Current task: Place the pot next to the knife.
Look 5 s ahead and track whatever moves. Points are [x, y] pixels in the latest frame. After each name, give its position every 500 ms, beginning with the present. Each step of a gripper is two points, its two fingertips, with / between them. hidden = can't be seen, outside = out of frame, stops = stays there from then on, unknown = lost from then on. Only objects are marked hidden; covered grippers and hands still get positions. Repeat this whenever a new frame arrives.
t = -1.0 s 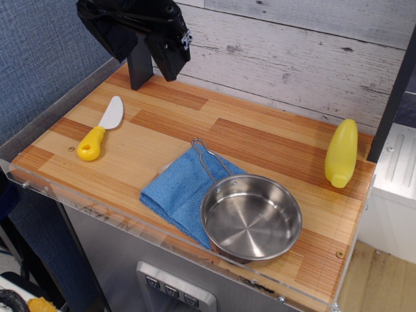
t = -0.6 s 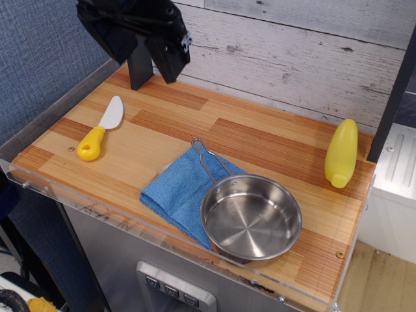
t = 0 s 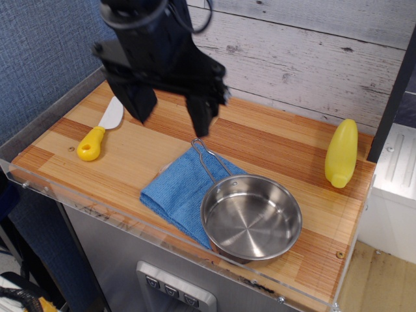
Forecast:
steel pot with wire handle: [249, 215] [249, 215] [249, 215] [249, 215] [249, 215] [259, 219] [262, 218] [252, 179] [216, 112] [172, 83] [147, 73]
black robot gripper: [142, 123]/[202, 137] [154, 176]/[215, 185] [155, 204]/[213, 212] [165, 217]/[222, 224] [182, 228]/[237, 235] [203, 231]/[221, 235] [209, 224]/[218, 227] [197, 183]/[206, 187] [163, 122]/[174, 126] [127, 93]/[136, 96] [109, 86]/[117, 88]

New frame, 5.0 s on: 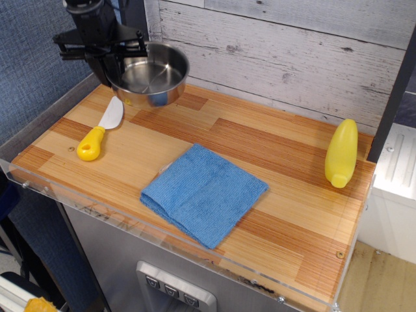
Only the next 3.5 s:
steel pot with wire handle: [147, 73] [149, 94] [158, 111] stops
toy knife with yellow handle: [101, 129] [101, 129] [101, 129] [98, 130] [92, 131] stops
black robot gripper: [109, 86]/[117, 88] [112, 106]/[121, 106] [123, 126]/[131, 124] [120, 125]/[147, 125] [114, 127]/[152, 127] [106, 96]/[147, 94] [97, 64]/[142, 62] [93, 57]/[139, 56]

